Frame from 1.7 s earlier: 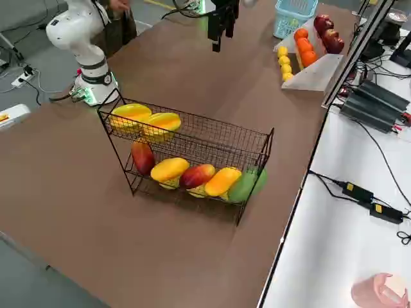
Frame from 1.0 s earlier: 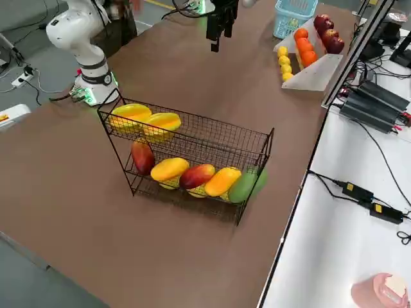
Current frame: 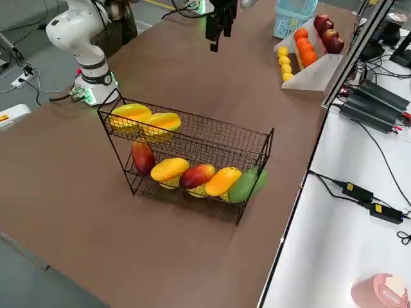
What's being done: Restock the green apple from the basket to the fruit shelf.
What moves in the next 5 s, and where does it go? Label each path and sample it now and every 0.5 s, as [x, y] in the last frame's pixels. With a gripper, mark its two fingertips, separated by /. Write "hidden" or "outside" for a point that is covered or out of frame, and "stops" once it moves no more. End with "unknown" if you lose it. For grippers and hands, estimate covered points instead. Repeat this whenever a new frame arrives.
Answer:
robot's left gripper: outside [300, 4]/outside [294, 9]/[296, 5] [293, 17]/[295, 12] [293, 22]/[294, 17] [292, 24]/[294, 20] [295, 12]/[297, 8] outside outside outside [282, 3]/[274, 8]
robot's right gripper: [215, 50]/[227, 37] [213, 51]/[226, 38] [216, 56]/[228, 42] [227, 67]/[230, 50] [236, 63]/[226, 45] [244, 66]/[227, 51] [252, 63]/[233, 52] [254, 52]/[234, 43] [255, 47]/[236, 39] [260, 42]/[241, 34] [266, 33]/[248, 24]

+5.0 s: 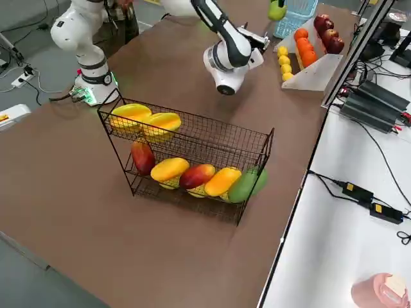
green apple: [277, 10] [264, 17] [254, 23] [249, 28] [250, 35] [249, 43] [243, 51] [238, 60] [222, 57] [200, 46] [203, 68]
robot's left gripper: [282, 3]/[274, 8] [266, 11]/[259, 16] [256, 17]/[250, 20] [253, 20]/[247, 23] [267, 12]/[259, 16] outside outside outside outside outside outside
robot's right gripper: [266, 33]/[248, 24] [262, 37]/[245, 28] [260, 31]/[243, 22] [257, 29]/[241, 21] [256, 29]/[241, 21] [262, 52]/[247, 39] [262, 68]/[248, 53] [247, 78]/[244, 59] [217, 69]/[222, 50] [194, 59]/[201, 45] [192, 86]/[193, 69]

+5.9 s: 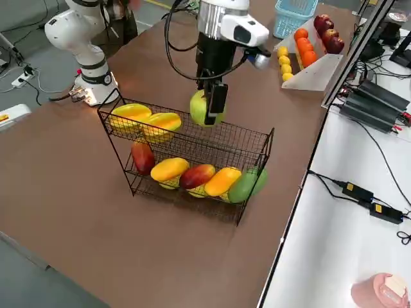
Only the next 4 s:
green apple: [207, 108] [201, 119] [194, 131] stops
robot's right gripper: [209, 123]/[201, 105] [210, 131]/[203, 113] [211, 130]/[203, 110] [210, 127]/[204, 106] [219, 110]/[225, 90] [227, 93]/[240, 77] [211, 75]/[226, 59] [206, 45]/[220, 33] [205, 42]/[220, 30]

